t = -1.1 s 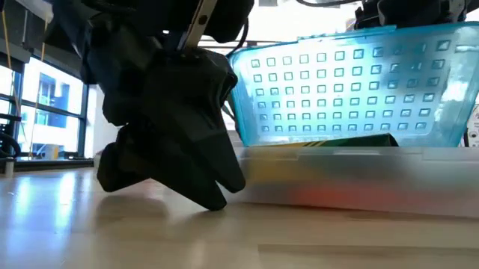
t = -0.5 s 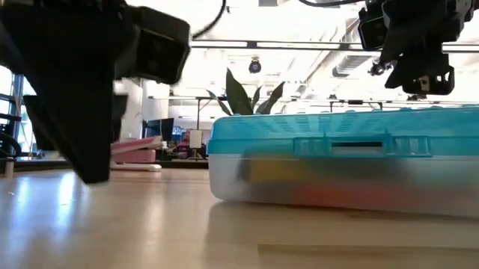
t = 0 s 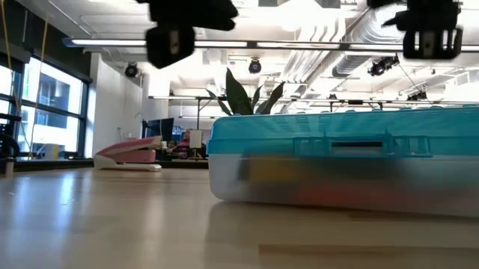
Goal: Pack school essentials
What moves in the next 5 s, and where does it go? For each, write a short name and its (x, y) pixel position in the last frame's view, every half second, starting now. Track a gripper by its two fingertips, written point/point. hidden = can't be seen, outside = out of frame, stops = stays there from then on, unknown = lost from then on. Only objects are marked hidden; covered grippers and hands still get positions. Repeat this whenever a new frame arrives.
robot's left gripper: (236, 43)/(237, 36) (259, 35)/(259, 35) (272, 57)/(272, 57) (283, 102)/(283, 102) (280, 127)/(280, 127) (279, 124)/(279, 124) (278, 75)/(278, 75) (224, 4)/(224, 4) outside (128, 16)/(128, 16) (115, 31)/(115, 31)
robot's right gripper: outside/(385, 27) (396, 22)/(397, 24) (438, 95)/(438, 95) (449, 122)/(449, 122) (410, 137)/(410, 137) (399, 130)/(399, 130) (380, 96)/(380, 96) (320, 14)/(320, 14) outside outside outside

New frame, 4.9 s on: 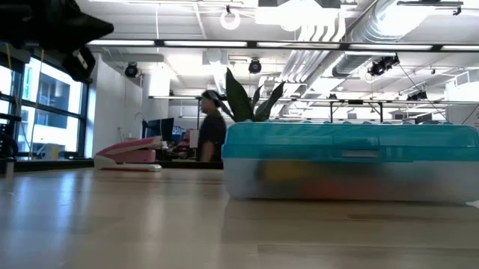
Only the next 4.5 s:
robot's left gripper: (115, 26)/(115, 26) (121, 55)/(121, 55) stops
robot's right gripper: outside outside (374, 26)/(374, 26) (378, 51)/(378, 51) (375, 62)/(375, 62) stops

